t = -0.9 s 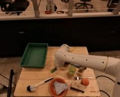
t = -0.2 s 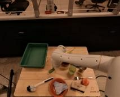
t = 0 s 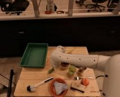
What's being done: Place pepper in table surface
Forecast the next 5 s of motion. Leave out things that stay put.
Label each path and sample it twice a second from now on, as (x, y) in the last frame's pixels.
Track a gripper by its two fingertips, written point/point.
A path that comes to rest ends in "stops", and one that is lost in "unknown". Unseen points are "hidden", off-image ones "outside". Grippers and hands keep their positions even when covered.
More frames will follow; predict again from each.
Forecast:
robot's right gripper: (54, 70)/(53, 69) (53, 70)/(52, 70) (55, 73)/(49, 67) (57, 74)/(48, 66) (57, 74)/(48, 66) (57, 74)/(48, 66) stops

